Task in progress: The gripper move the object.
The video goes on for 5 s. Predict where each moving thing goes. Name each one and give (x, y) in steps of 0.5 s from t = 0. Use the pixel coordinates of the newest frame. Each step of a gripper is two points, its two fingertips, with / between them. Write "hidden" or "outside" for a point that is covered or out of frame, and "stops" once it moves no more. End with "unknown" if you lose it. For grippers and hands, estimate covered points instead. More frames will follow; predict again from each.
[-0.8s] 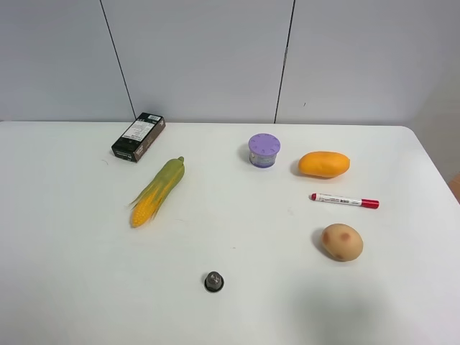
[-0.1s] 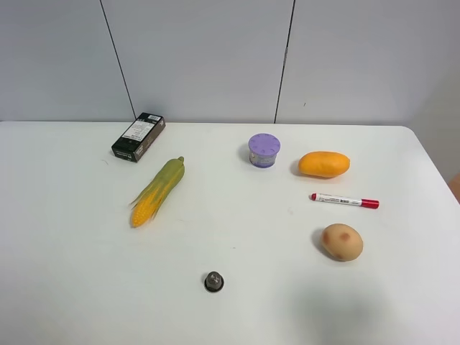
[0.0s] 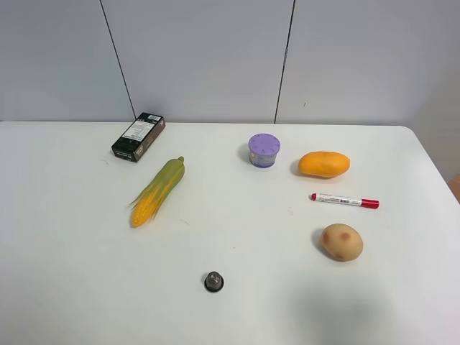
orange mango: (324, 164) (324, 164) (324, 164) (324, 164) (324, 164) (324, 164) (324, 164) (324, 158) (308, 126) (269, 97) (248, 130)
black robot gripper: outside outside (394, 93)/(418, 95) (364, 108)/(381, 106) (342, 138)/(357, 132) (328, 162)/(342, 153) (320, 174)/(332, 161) (317, 177)/(328, 159) (300, 142)/(313, 126) (257, 113)/(276, 96) (235, 143)/(256, 127)

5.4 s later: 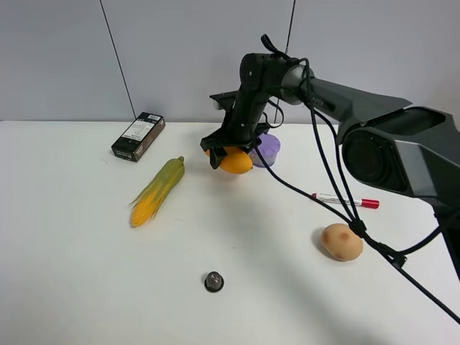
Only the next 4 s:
orange mango: (229, 159) (227, 169) (229, 165) (231, 160) (229, 163) (226, 167) stops
black robot gripper: (215, 169)/(239, 154) (210, 173)/(238, 159) (193, 96)/(234, 83) outside outside outside outside outside outside

